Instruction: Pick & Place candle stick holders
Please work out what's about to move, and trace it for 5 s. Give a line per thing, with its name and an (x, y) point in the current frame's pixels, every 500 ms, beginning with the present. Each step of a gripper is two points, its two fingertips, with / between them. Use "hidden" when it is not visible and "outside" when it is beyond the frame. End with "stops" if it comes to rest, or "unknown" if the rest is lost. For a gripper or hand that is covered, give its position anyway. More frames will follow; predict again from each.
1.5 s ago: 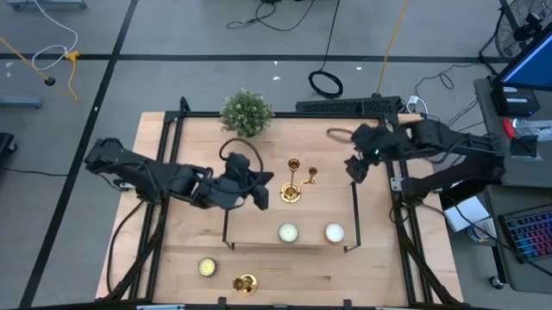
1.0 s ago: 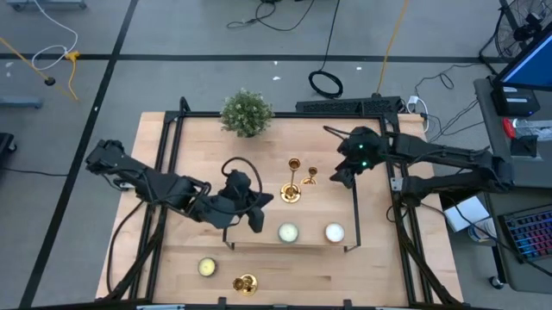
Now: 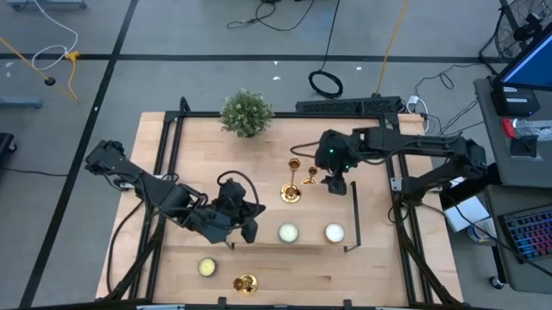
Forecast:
robot's right gripper: (320, 181)/(320, 167) (312, 178)/(313, 163) (309, 182)/(310, 167) (309, 178)/(310, 164) (315, 181)/(317, 170) (313, 181)/(315, 169) (310, 180)/(312, 168) (308, 179)/(310, 168) (308, 178)/(311, 167) (309, 176)/(311, 165) (307, 171)/(309, 164)

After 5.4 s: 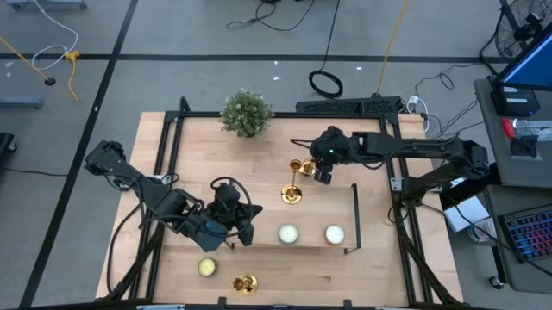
short gold candlestick holder: (312, 163) (317, 133) (320, 105) (324, 107) (319, 116) (313, 149) (313, 160) (312, 170) (308, 179) stops
robot's left gripper: (262, 207)/(263, 207) (262, 206)/(262, 206) (260, 198)/(260, 198) (243, 156)/(243, 156) (256, 142)/(256, 143) (265, 124)/(270, 136) (305, 139)/(307, 152) (308, 159)/(307, 169) (313, 166)/(312, 177) (314, 174)/(313, 182) (313, 182)/(312, 183)
robot's right gripper: (310, 159)/(313, 151) (316, 132)/(321, 125) (323, 97)/(329, 89) (327, 92)/(333, 84) (330, 100)/(334, 91) (323, 128)/(324, 119) (321, 141)/(320, 132) (322, 149)/(320, 140) (314, 161)/(311, 151) stops

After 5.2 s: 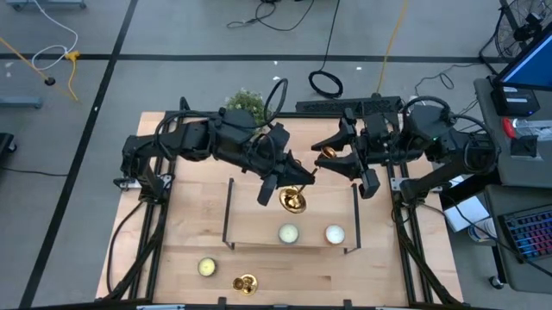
short gold candlestick holder: (306, 182) (291, 170) (246, 148) (248, 163) (250, 178) (250, 176) (261, 177) (270, 180) (263, 182) (252, 186) (248, 188)
robot's left gripper: (313, 182)/(313, 183) (299, 167)/(299, 168) (249, 141)/(250, 142) (252, 164)/(253, 165) (252, 171)/(253, 171) (251, 168)/(252, 168) (263, 171)/(263, 172) (270, 175)/(271, 176) (265, 177)/(265, 177) (250, 179)/(251, 179) (247, 182)/(248, 182)
robot's right gripper: (314, 159)/(311, 146) (329, 141)/(325, 119) (332, 148)/(328, 124) (323, 160)/(319, 137) (322, 163)/(318, 140) (309, 163)/(309, 141) (303, 172)/(304, 150) (315, 179)/(314, 156) (316, 178)/(315, 155) (316, 179)/(315, 156) (311, 183)/(310, 160)

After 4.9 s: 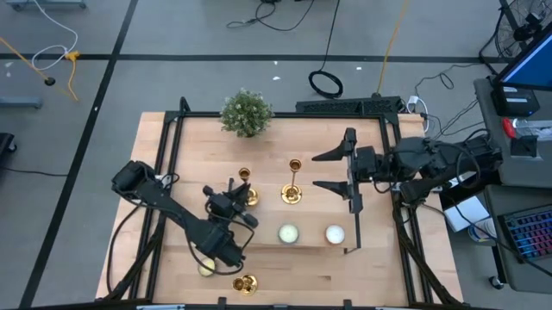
robot's left gripper: (246, 182)/(247, 183) (248, 181)/(248, 181) (248, 178)/(249, 178) (250, 176)/(250, 176) (250, 177)/(251, 177) (247, 176)/(252, 179) (247, 177)/(254, 180) (242, 176)/(255, 182) (237, 188)/(250, 195) (232, 205)/(244, 215) (211, 206)/(218, 220)
robot's right gripper: (312, 182)/(311, 159) (312, 182)/(312, 160) (312, 183)/(311, 160) (312, 183)/(311, 160) (312, 183)/(311, 160) (312, 183)/(311, 160) (312, 183)/(312, 160) (315, 181)/(314, 158) (316, 183)/(314, 160) (316, 181)/(314, 161) (311, 199)/(309, 181)

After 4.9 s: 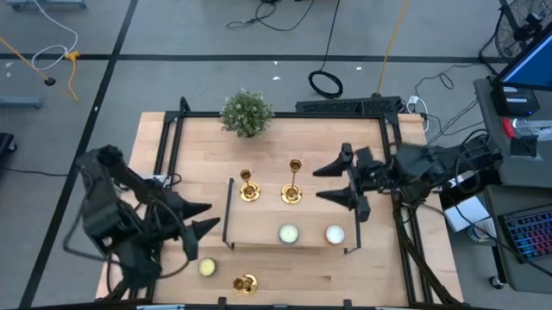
robot's left gripper: (213, 205)/(221, 218) (211, 202)/(218, 214) (226, 214)/(228, 217) (230, 213)/(230, 213) (220, 219)/(220, 220) (204, 250)/(204, 250) (201, 281)/(201, 282) (199, 276)/(199, 276) (214, 280)/(214, 280) (198, 272)/(201, 272) (189, 269)/(206, 270)
robot's right gripper: (315, 193)/(312, 174) (317, 226)/(314, 211) (325, 201)/(324, 190) (328, 191)/(327, 181) (327, 188)/(327, 180) (326, 181)/(327, 173) (326, 176)/(326, 169) (326, 175)/(326, 168) (329, 191)/(326, 183) stops

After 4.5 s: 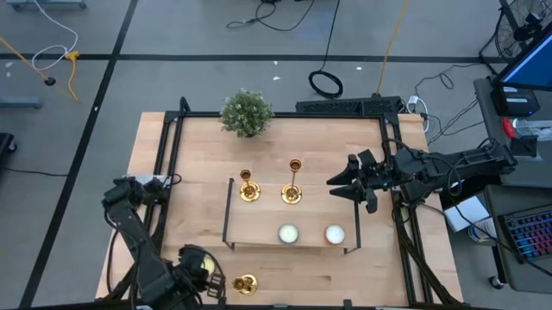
robot's left gripper: (198, 272)/(201, 272) (189, 269)/(206, 270) (193, 273)/(210, 275) (189, 264)/(206, 265) (175, 261)/(190, 272) (187, 252)/(189, 273) (198, 257)/(199, 277) (204, 255)/(204, 274) (206, 257)/(206, 276) (208, 259)/(208, 277) (205, 263)/(205, 281)
robot's right gripper: (329, 191)/(326, 183) (329, 189)/(326, 181) (328, 190)/(325, 181) (328, 189)/(325, 181) (328, 187)/(325, 179) (325, 177)/(324, 170) stops

